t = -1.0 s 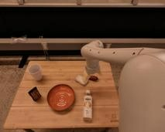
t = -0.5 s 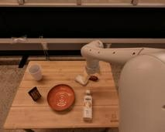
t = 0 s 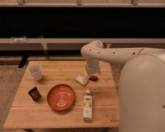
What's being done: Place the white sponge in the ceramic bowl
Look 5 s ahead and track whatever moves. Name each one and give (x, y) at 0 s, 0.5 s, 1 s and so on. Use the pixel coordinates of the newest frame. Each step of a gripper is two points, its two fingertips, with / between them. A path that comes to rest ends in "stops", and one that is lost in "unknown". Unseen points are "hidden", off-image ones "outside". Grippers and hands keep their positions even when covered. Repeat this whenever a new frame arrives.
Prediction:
robot's right gripper: (85, 82)/(99, 75) (85, 82)/(99, 75) (85, 82)/(99, 75) (85, 82)/(99, 75) (80, 86)/(94, 78) (76, 89)/(89, 81) (75, 89)/(88, 81) (76, 87)/(88, 80) (76, 87)/(87, 79) (77, 85)/(86, 80) (80, 83)/(82, 82)

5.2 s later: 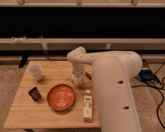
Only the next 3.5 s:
white sponge: (78, 80) (75, 79) (67, 89) (63, 96) (63, 97) stops
robot's right gripper: (79, 82)/(80, 81) (77, 82)/(77, 82) (69, 92)/(70, 91) (63, 104)/(70, 94) (61, 105)/(69, 93) (61, 104)/(68, 92) (61, 100)/(68, 88) (62, 93)/(69, 82)

